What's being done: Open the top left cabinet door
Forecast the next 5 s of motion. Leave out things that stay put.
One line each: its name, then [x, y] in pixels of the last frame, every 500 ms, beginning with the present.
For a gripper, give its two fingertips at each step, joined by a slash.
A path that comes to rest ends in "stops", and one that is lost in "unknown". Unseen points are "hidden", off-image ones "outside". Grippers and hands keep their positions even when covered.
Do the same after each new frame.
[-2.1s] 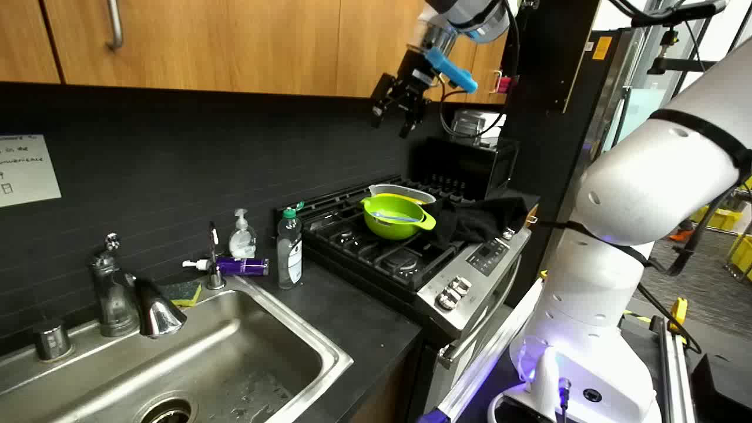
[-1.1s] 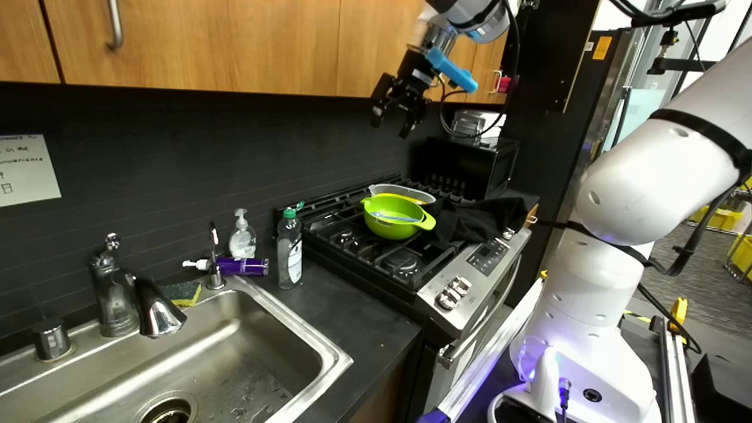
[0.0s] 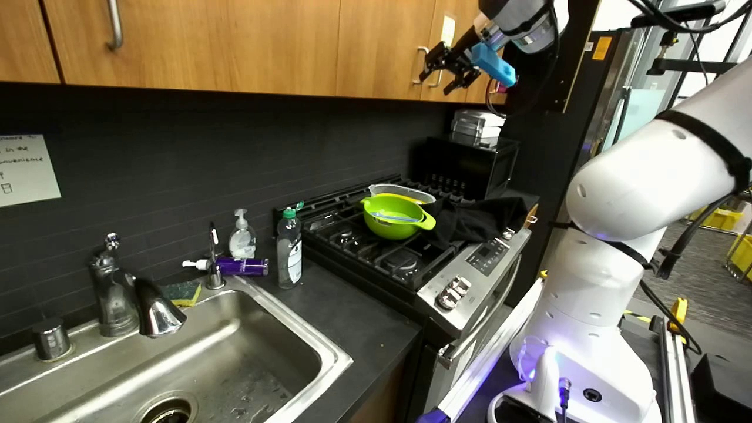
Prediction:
gripper: [443, 93]/[421, 81] [434, 121]/[417, 112] [441, 111]/[426, 103] [433, 85]/[418, 75] [433, 72]/[417, 61] [435, 75]/[417, 66] [439, 78]/[421, 70] [429, 77]/[412, 71] [423, 71]/[406, 65] [423, 74]/[406, 68] [418, 77]/[410, 74]

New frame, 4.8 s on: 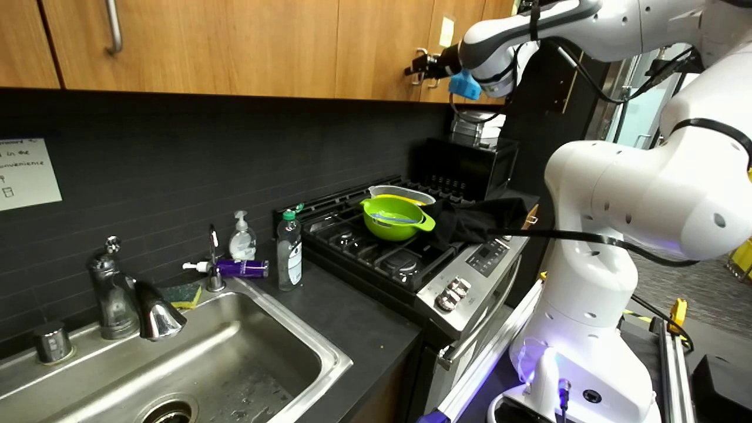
wooden cabinet door: [383, 48] [387, 49] [392, 49] [397, 49] [406, 50] [415, 51] [421, 51] stops
gripper: [419, 76]/[407, 72] [417, 77]/[415, 76] [422, 77]/[420, 76] [441, 80]/[439, 79] [455, 82]/[452, 81] [465, 84]/[462, 83] [473, 85]/[470, 84] [476, 86]/[467, 84] [474, 85]/[447, 79] [466, 82]/[430, 76] [460, 78]/[419, 71]

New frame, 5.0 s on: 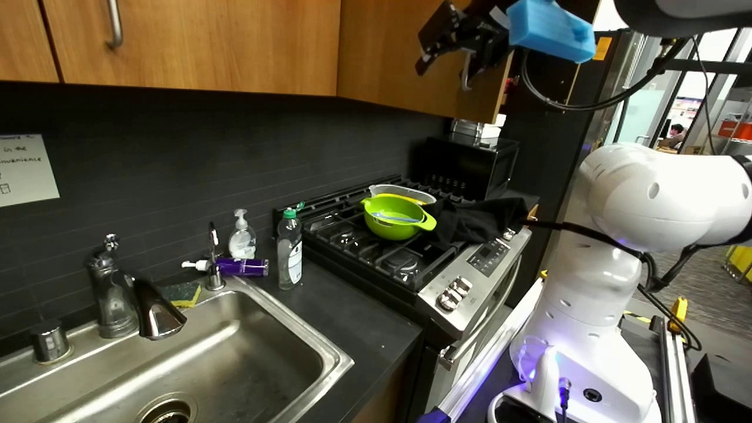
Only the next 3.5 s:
gripper: [460, 78]/[419, 71] [457, 76]/[416, 68] [461, 58]/[417, 48] [483, 39]/[436, 19] [526, 58]/[480, 34] [568, 79]/[522, 53] [610, 69]/[570, 37] [663, 35]/outside

